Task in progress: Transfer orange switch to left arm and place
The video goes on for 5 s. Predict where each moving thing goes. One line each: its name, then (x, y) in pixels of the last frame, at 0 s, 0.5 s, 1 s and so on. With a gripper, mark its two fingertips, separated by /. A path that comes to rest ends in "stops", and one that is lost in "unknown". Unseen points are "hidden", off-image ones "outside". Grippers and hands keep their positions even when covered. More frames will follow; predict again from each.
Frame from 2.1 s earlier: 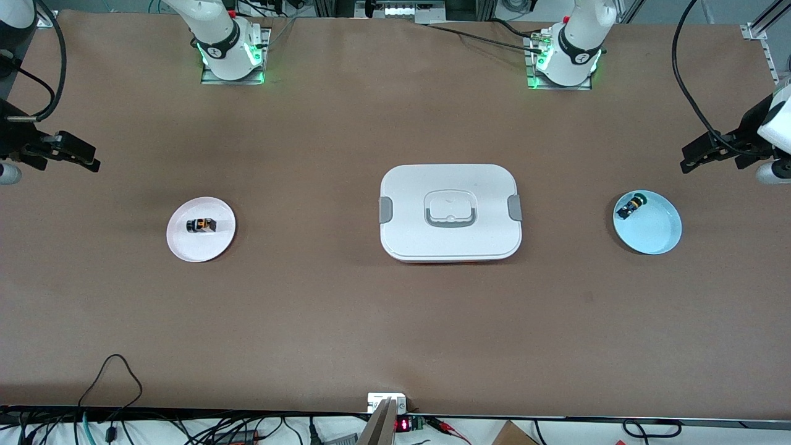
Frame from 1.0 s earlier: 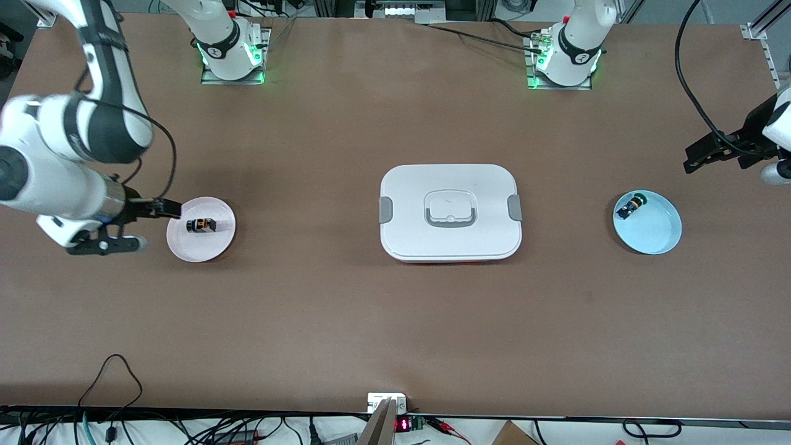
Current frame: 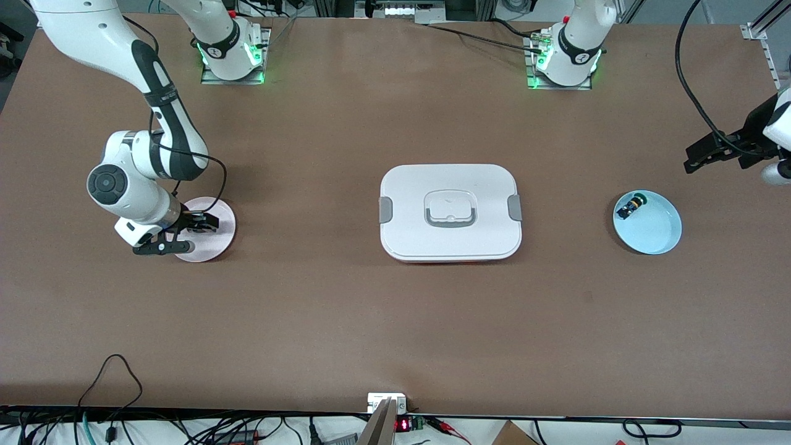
orange and black switch: (201, 225) (201, 225) (201, 225) (205, 224) (210, 222) (223, 207) (264, 188) (325, 177) (377, 169) (403, 164) (406, 165)
robot's left gripper: (688, 169)/(738, 165) (688, 169)/(738, 165) (687, 169)/(738, 165) (687, 169)/(738, 165) (687, 169)/(738, 165) (685, 169)/(736, 166) (633, 171)/(659, 172) (560, 175)/(555, 173) (469, 178)/(461, 178) (420, 163)/(414, 162) (411, 152)/(404, 154)
robot's right gripper: (179, 231)/(212, 229) (182, 227)/(214, 225) (185, 225)/(216, 224) (190, 226)/(214, 224) (191, 235)/(217, 228) (202, 221)/(230, 206) (257, 206)/(275, 175) (334, 197)/(339, 160) (392, 183)/(393, 143) (416, 185)/(418, 144) (417, 185)/(419, 143)

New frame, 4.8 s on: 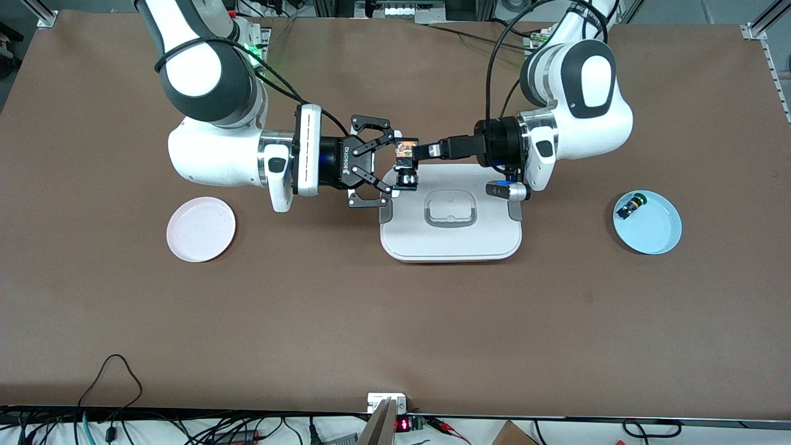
orange and black switch: (405, 164) (408, 166) (411, 169) (433, 175) (467, 185) (501, 194) (534, 204) (556, 209) (567, 211) (567, 211) (584, 212)
robot's left gripper: (412, 154)/(406, 155) (403, 155)/(400, 157) (401, 159)/(399, 161) (440, 180)/(439, 182) (496, 197)/(499, 199) (496, 197)/(499, 199) (526, 200)/(531, 201) (529, 202)/(536, 204) (529, 202)/(536, 204) (557, 207)/(566, 209) (565, 206)/(574, 208)
robot's right gripper: (417, 185)/(418, 144) (418, 184)/(419, 143) (420, 183)/(422, 142) (422, 190)/(424, 135) (333, 230)/(339, 179) (273, 238)/(278, 190) (262, 221)/(272, 185) (251, 222)/(262, 191) stops

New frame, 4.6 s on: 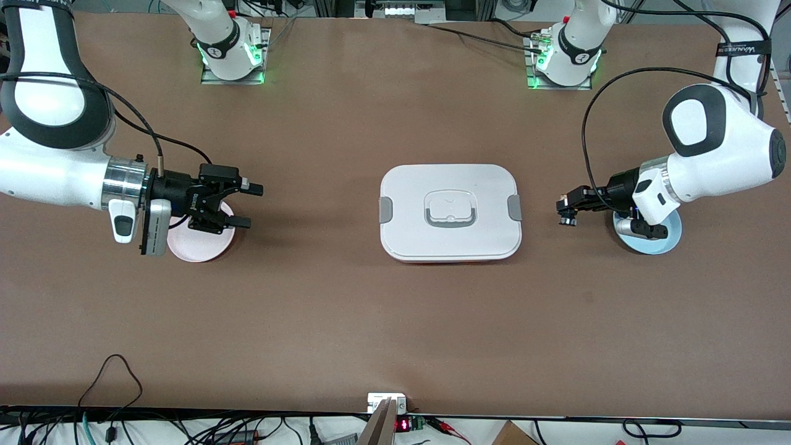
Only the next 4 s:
orange and black switch: (567, 211) (590, 212) (614, 213) (647, 217) (665, 221) stops
robot's left gripper: (557, 207)/(566, 209) (588, 206)/(597, 207) (603, 209)/(613, 210) (648, 215)/(660, 216) (660, 219)/(672, 220) (652, 221)/(671, 222) (668, 225)/(709, 230) (686, 164)/(736, 165) (682, 162)/(732, 163)
robot's right gripper: (251, 222)/(262, 192) (250, 222)/(262, 192) (248, 222)/(262, 197) (233, 217)/(256, 201) (214, 205)/(245, 197) (162, 189)/(202, 184) (95, 187)/(140, 188) (82, 180)/(129, 184) (66, 159)/(113, 162)

